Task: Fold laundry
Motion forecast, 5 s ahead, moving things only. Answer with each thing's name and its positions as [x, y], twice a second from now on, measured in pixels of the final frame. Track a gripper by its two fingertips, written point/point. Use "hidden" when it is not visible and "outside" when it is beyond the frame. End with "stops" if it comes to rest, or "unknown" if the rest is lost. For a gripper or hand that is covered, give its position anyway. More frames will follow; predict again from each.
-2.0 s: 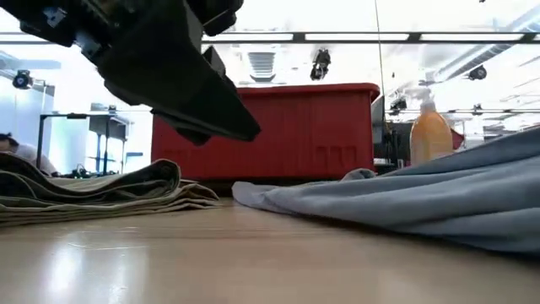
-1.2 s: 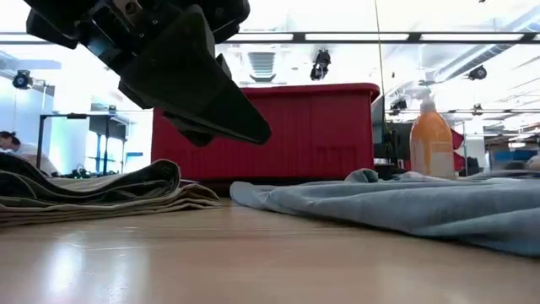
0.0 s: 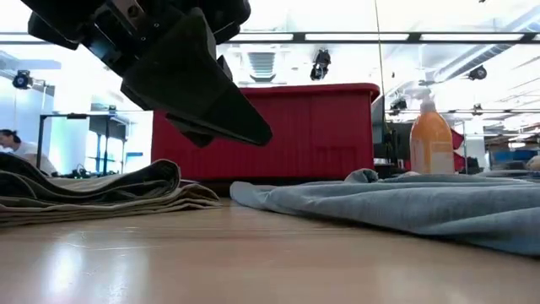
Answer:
left gripper: [268, 139]/[207, 144] [273, 140]/[207, 143] [273, 141]/[204, 145] [273, 141]/[200, 146] [275, 141]/[200, 147] [276, 141]/[199, 147] [273, 140]/[196, 146] [256, 139]/[198, 141] [250, 146]/[236, 138] [250, 131]/[243, 107] [247, 93]/[208, 97]
right gripper: outside outside [443, 125]/[448, 105] [417, 180]/[435, 171] [435, 181]/[444, 175] [471, 165]/[478, 160] [503, 157]/[508, 152] [498, 159]/[514, 148] [420, 85]/[477, 71] outside outside

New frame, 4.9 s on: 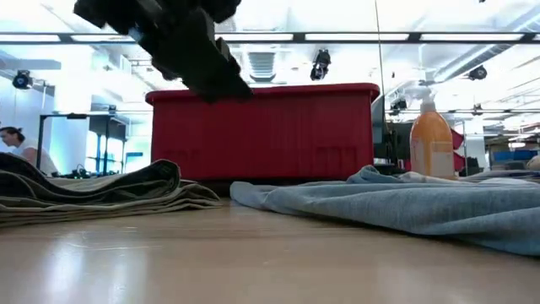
grey t-shirt: [413, 206] [413, 208] [412, 209] [434, 149] [430, 145] [439, 159] [445, 169] [447, 176] [447, 174] [447, 173] [438, 168]
left gripper: [250, 95]/[213, 99] [236, 81]/[190, 92] [238, 82]/[190, 93] [233, 89]/[186, 94] [226, 105]/[188, 110] [232, 121]/[206, 143] [240, 143]/[216, 168] [251, 168]/[223, 187] [237, 173]/[203, 187] [243, 175]/[197, 186] [231, 173]/[214, 179]

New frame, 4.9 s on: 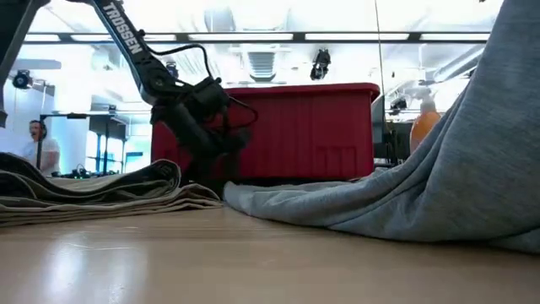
grey t-shirt: [447, 173] [404, 146] [360, 120] [316, 93] [324, 83] [332, 74] [330, 83] [330, 71] [319, 54] [332, 62] [335, 69]
left gripper: [233, 182]/[216, 189] [222, 136]/[208, 139] [211, 89]/[200, 90] [200, 42]/[192, 40] [201, 26]/[194, 27] [201, 11]/[196, 14] [197, 14]/[191, 15] [213, 19]/[208, 22] [203, 2]/[198, 3] [200, 2]/[195, 4] [198, 2]/[194, 4]

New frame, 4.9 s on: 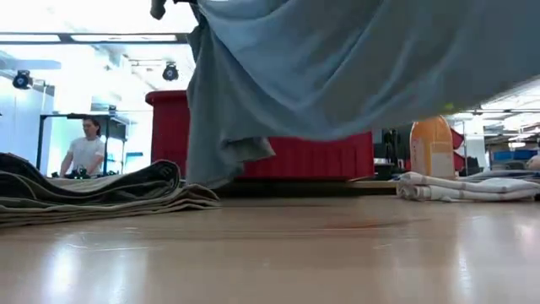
grey t-shirt: [342, 69] [309, 67] [318, 69] [333, 82] [316, 72] [308, 72] [186, 25] [233, 96] [270, 152] [290, 159] [372, 187]
stack of folded khaki and dark clothes: [93, 194] [93, 194] [93, 194] [93, 194] [93, 194] [93, 194] [93, 194] hidden hidden hidden [79, 195]
left gripper: [197, 2]/[193, 4] [202, 3]/[195, 5] [202, 2]/[196, 4] [191, 18]/[183, 21] [173, 12]/[162, 15] outside outside outside outside outside [268, 127]/[261, 129]

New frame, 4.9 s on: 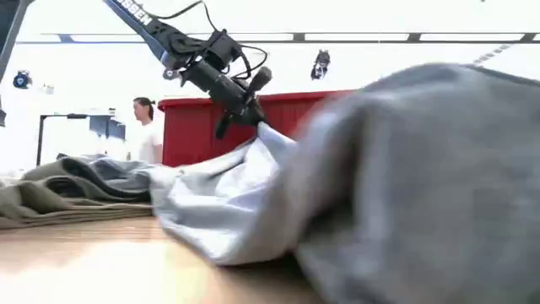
grey t-shirt: [371, 186] [375, 190] [375, 195] [375, 200] [375, 201] [375, 201] [375, 201] [377, 203] [380, 206] [383, 210] [384, 209]
stack of folded khaki and dark clothes: [76, 195] [90, 194] [90, 194] [90, 194] [90, 194] [90, 194] [90, 194] [94, 194] [104, 195] [114, 196] [126, 196]
left gripper: [267, 124]/[260, 127] [273, 138]/[266, 140] [273, 111]/[255, 124] [273, 85]/[245, 108] [216, 94]/[191, 125] [173, 108]/[154, 142] [180, 107]/[165, 142] [198, 105]/[185, 142] [216, 113]/[202, 151] [234, 121]/[218, 160] [199, 139]/[173, 167]
right gripper: outside outside outside outside outside [307, 94]/[352, 105] [280, 131]/[296, 134] [313, 168]/[324, 160] [388, 180]/[397, 174] [463, 192]/[470, 188] [487, 194]/[494, 191]

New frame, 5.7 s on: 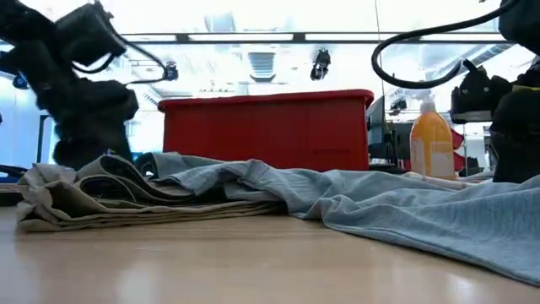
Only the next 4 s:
stack of folded khaki and dark clothes: [142, 196] [94, 194] stops
left gripper: [132, 167]/[89, 176] [106, 179]/[46, 181] [151, 140]/[103, 150] [226, 11]/[208, 57] [239, 6]/[207, 0] [292, 1]/[245, 0] [282, 9]/[236, 0] [279, 17]/[232, 0] [270, 30]/[221, 0]
right gripper: [503, 194]/[510, 191] [509, 193]/[518, 187] [483, 60]/[527, 82] outside outside outside outside outside outside

